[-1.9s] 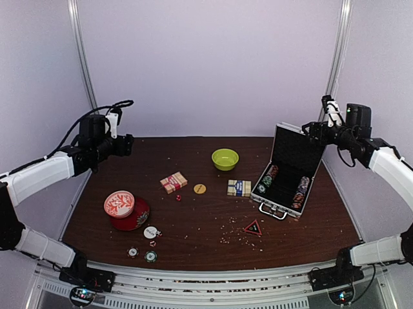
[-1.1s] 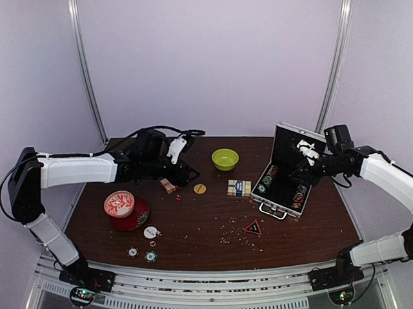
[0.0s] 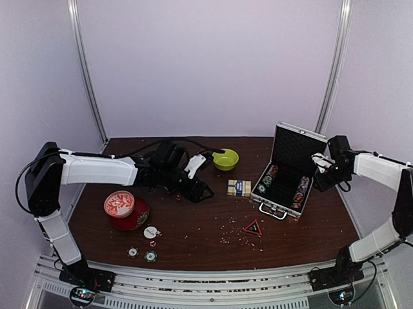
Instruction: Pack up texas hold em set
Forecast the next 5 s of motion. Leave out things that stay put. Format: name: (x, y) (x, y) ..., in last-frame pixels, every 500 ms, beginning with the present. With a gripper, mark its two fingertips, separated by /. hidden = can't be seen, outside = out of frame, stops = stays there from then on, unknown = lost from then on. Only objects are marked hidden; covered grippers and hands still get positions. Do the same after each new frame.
row of green and red poker chips: (268, 179) (268, 179) (268, 179) (268, 179) (268, 180) (269, 182) (270, 184) (268, 185) (266, 187) (263, 188) (263, 189)
robot's left gripper: (202, 186)/(213, 195) (216, 182)/(228, 191) (238, 168)/(253, 175) (249, 181)/(261, 187) (256, 189)/(267, 195) (259, 193)/(269, 199) (260, 199)/(270, 205) (260, 200)/(270, 207) (257, 204)/(266, 213) (256, 208)/(266, 218) (247, 175)/(260, 188)
robot's right gripper: (314, 185)/(322, 182) (314, 178)/(322, 176) (311, 176)/(320, 173) (311, 177)/(320, 173) (311, 182)/(320, 178) (311, 187)/(319, 183) (317, 181)/(324, 178) (320, 191)/(324, 188) (311, 190)/(315, 187) (308, 189)/(312, 186) (311, 180)/(319, 174)

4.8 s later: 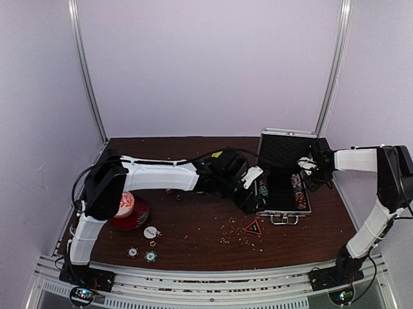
robot's left gripper: (253, 197)/(265, 209) (220, 153)/(235, 165) (194, 151)/(211, 162) (193, 147)/(210, 157) stops
robot's right gripper: (308, 186)/(314, 181) (291, 188)/(297, 180) (264, 199)/(272, 184) (261, 204)/(270, 188) (260, 205)/(270, 188) (262, 205)/(272, 188) (264, 197)/(274, 181) (266, 191)/(277, 177) (266, 192)/(277, 178) (261, 183)/(269, 169) (245, 191)/(250, 175)

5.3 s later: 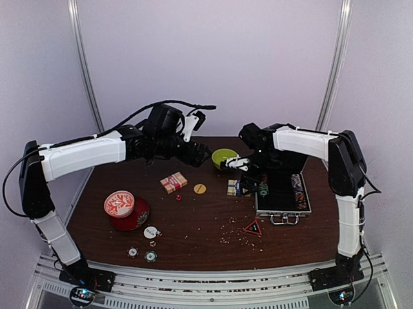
blue and cream card box: (239, 188) (239, 188) (239, 191) (238, 192) (239, 191) (245, 187) (264, 184) (286, 182) stops
robot's right gripper: (242, 195)/(245, 176) (239, 196)/(241, 179) (241, 198)/(242, 184) (237, 198)/(239, 184) (238, 198)/(240, 185) (240, 196)/(241, 184) (269, 198)/(269, 184) (286, 187)/(286, 173) (284, 186)/(284, 173) stops

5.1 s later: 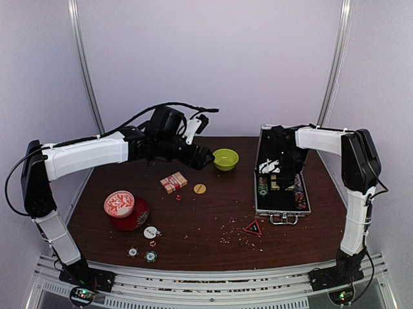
robot's left gripper: (197, 150)/(214, 159) (197, 152)/(214, 161) (197, 156)/(214, 165) (198, 156)/(214, 165) (198, 156)/(214, 165) (198, 157)/(215, 166) (198, 157)/(215, 166) (198, 157)/(215, 166) (193, 155)/(212, 166) (177, 163)/(195, 178) (165, 164)/(180, 177)
robot's right gripper: (283, 188)/(283, 174) (281, 186)/(281, 172) (278, 182)/(280, 169) (278, 185)/(281, 170) (277, 170)/(282, 155) (281, 162)/(282, 159) (279, 171)/(280, 168) (279, 172)/(281, 168) (269, 176)/(273, 168) (271, 200)/(277, 182) (271, 203)/(276, 185)

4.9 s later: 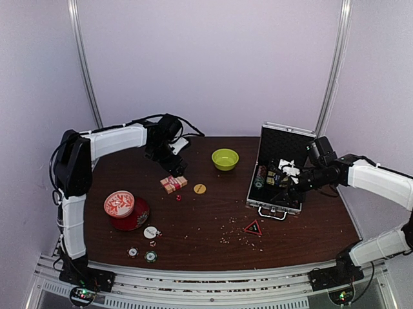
red and cream card box: (174, 182) (174, 182) (174, 182) (173, 182) (179, 180) (205, 181) (221, 213) (222, 225) stops
robot's left gripper: (167, 162)/(182, 175) (167, 170)/(181, 184) (169, 175)/(180, 187) (170, 176)/(180, 187) (170, 176)/(179, 185) (210, 176)/(216, 190) (224, 208)/(226, 224) (223, 218)/(225, 233) (222, 215)/(224, 233) (201, 161)/(213, 184) (162, 147)/(181, 162)
robot's right gripper: (272, 201)/(277, 183) (270, 207)/(274, 189) (270, 211)/(274, 192) (270, 212)/(273, 193) (270, 212)/(274, 193) (270, 212)/(274, 194) (270, 212)/(274, 194) (270, 212)/(274, 194) (270, 213)/(274, 195) (257, 193)/(262, 175) (231, 217)/(231, 197)

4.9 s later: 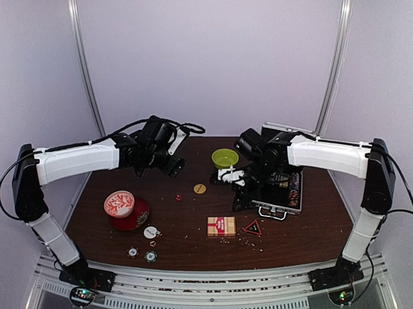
red and cream card box: (221, 227) (221, 227) (221, 227) (221, 227) (226, 224) (256, 195) (281, 183) (280, 188) (277, 191) (276, 194) (276, 195)
robot's left gripper: (164, 149)/(182, 165) (158, 140)/(179, 155) (158, 140)/(179, 155) (159, 141)/(179, 155) (160, 141)/(180, 156) (161, 143)/(181, 158) (162, 144)/(181, 159) (162, 144)/(181, 159) (162, 145)/(182, 160) stops
robot's right gripper: (233, 211)/(233, 191) (225, 236)/(223, 213) (222, 238)/(222, 216) (221, 236)/(221, 219) (224, 233)/(224, 217) (257, 199)/(262, 185) (277, 190)/(283, 177) (278, 197)/(282, 185) (275, 199)/(279, 187) (275, 200)/(279, 187) (276, 193)/(280, 180)

